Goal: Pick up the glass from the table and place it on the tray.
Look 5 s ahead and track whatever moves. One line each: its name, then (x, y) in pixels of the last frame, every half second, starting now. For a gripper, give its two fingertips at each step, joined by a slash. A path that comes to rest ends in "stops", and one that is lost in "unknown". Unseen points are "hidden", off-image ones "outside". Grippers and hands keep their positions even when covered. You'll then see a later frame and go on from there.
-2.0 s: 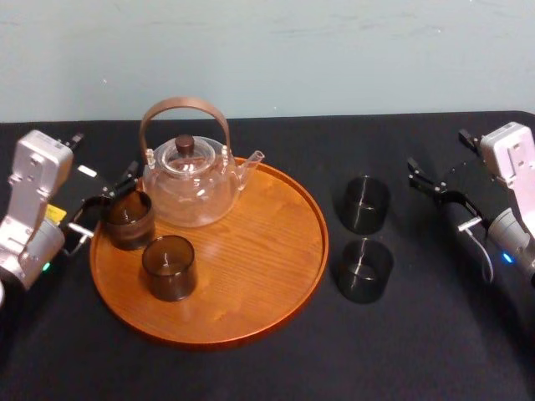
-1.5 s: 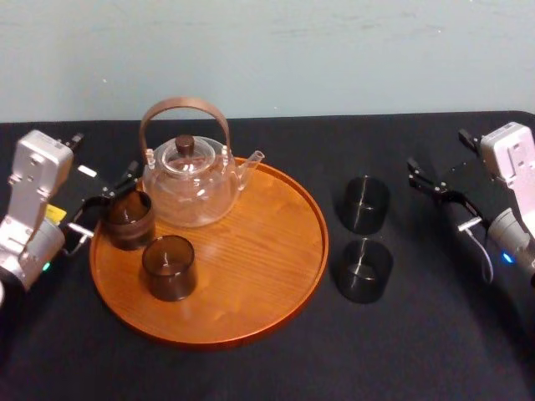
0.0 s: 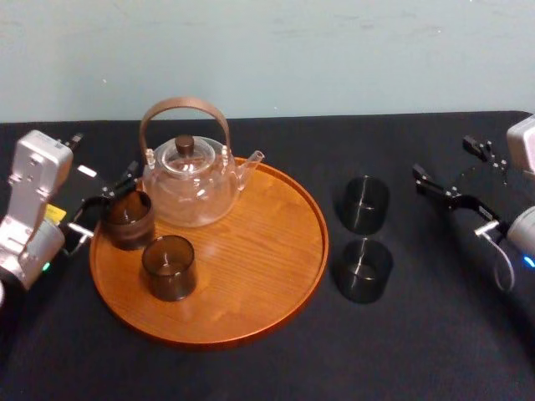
robot's right gripper: (419, 166)/(465, 142) (426, 202)/(469, 175) (422, 245)/(458, 212) (411, 281)/(439, 241) (395, 288)/(422, 246) (379, 284)/(405, 243) (368, 280)/(394, 241) (358, 277)/(385, 239) (352, 279)/(378, 241) stops

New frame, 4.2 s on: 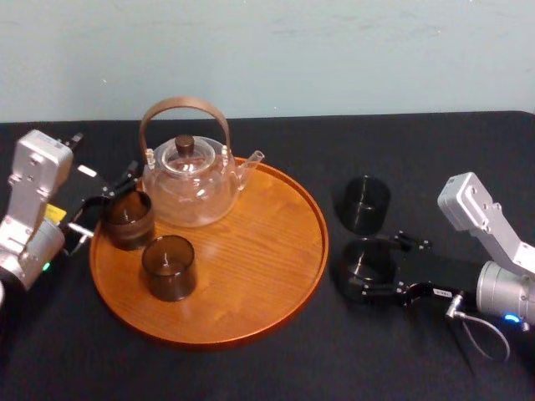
smoky brown glass cup: (364, 271) (364, 271) (365, 262) (364, 250) (335, 221) (284, 218) (262, 236) (263, 256) (261, 267) stops
robot's right gripper: (352, 279)/(379, 241) (354, 276)/(377, 242) (354, 276)/(377, 242) (354, 255)/(378, 219) (327, 229)/(348, 189) (274, 228)/(294, 186) (253, 245)/(272, 204) (253, 265)/(272, 224) (251, 277)/(269, 237) (252, 280)/(271, 240) (253, 283)/(273, 239)

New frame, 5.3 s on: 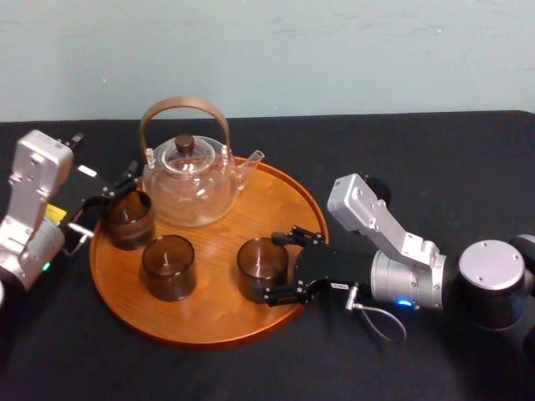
robot's right gripper: (252, 283)/(273, 238) (269, 283)/(289, 238) (308, 288)/(329, 242) (363, 252)/(391, 213) (395, 222)/(431, 195) (385, 217)/(420, 192) (369, 218)/(403, 193) (358, 217)/(391, 192) (352, 210)/(385, 185) (346, 208)/(379, 183) (348, 207)/(378, 184)

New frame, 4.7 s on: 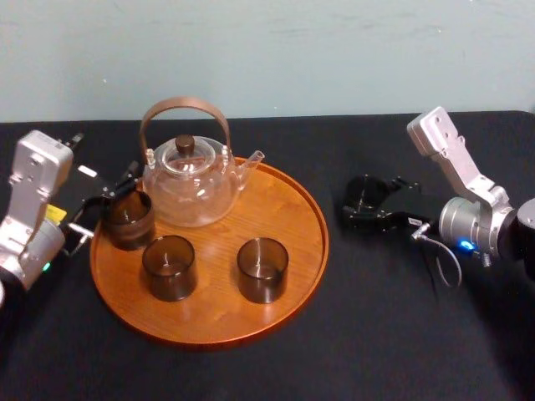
smoky brown glass cup: (365, 205) (365, 204) (366, 196) (348, 179) (313, 169) (288, 185) (281, 198) (281, 204) (283, 208) stops
robot's right gripper: (347, 208)/(380, 183) (349, 207)/(378, 184) (352, 203)/(381, 180) (335, 181)/(363, 154) (295, 175)/(321, 145) (271, 192)/(295, 161) (264, 207)/(287, 176) (267, 214)/(290, 183) (268, 217)/(291, 187) stops

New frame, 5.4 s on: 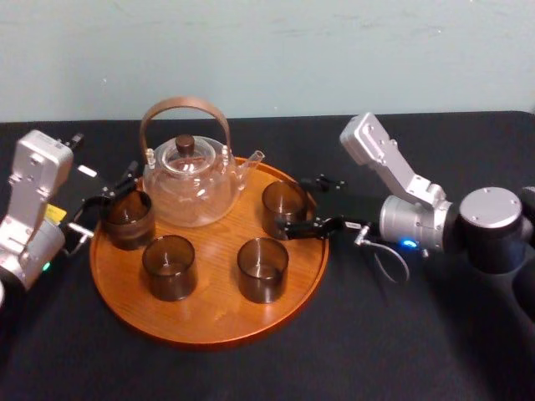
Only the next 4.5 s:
robot's right gripper: (278, 218)/(303, 184) (312, 223)/(339, 188) (350, 208)/(380, 175) (378, 160)/(420, 135) (379, 174)/(422, 152) (376, 177)/(419, 156) stops

